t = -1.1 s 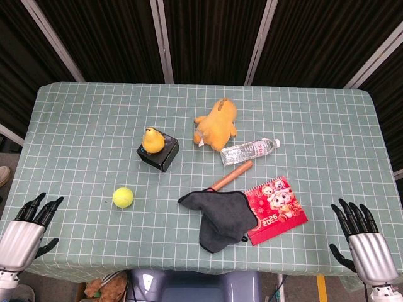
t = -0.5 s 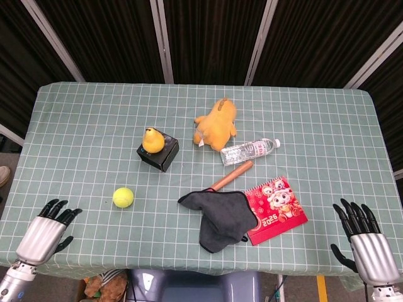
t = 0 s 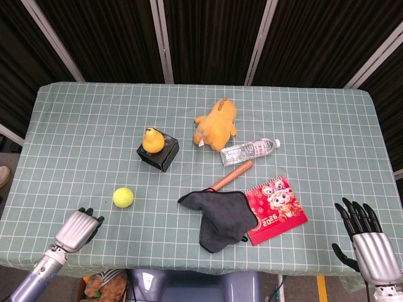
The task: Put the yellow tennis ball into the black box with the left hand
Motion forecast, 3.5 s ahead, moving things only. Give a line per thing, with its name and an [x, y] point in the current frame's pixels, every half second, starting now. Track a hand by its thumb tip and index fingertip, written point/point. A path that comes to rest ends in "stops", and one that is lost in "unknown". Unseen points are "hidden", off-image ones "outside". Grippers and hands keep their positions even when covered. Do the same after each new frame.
yellow tennis ball: [123, 198] [125, 197] [130, 192] [137, 184] [142, 173] [147, 164] [152, 159] hidden
left robot hand: [96, 231]/[103, 219] [111, 225]/[118, 214] [122, 215]/[128, 205] [130, 206]/[135, 196] [135, 196]/[141, 188] [137, 185]/[142, 177] [141, 183]/[150, 172] [139, 190]/[152, 170]
right robot hand: [334, 245]/[336, 204] [336, 245]/[338, 205] [337, 246]/[341, 205] [339, 246]/[344, 205] [342, 247]/[347, 206] [346, 249]/[352, 207] stops

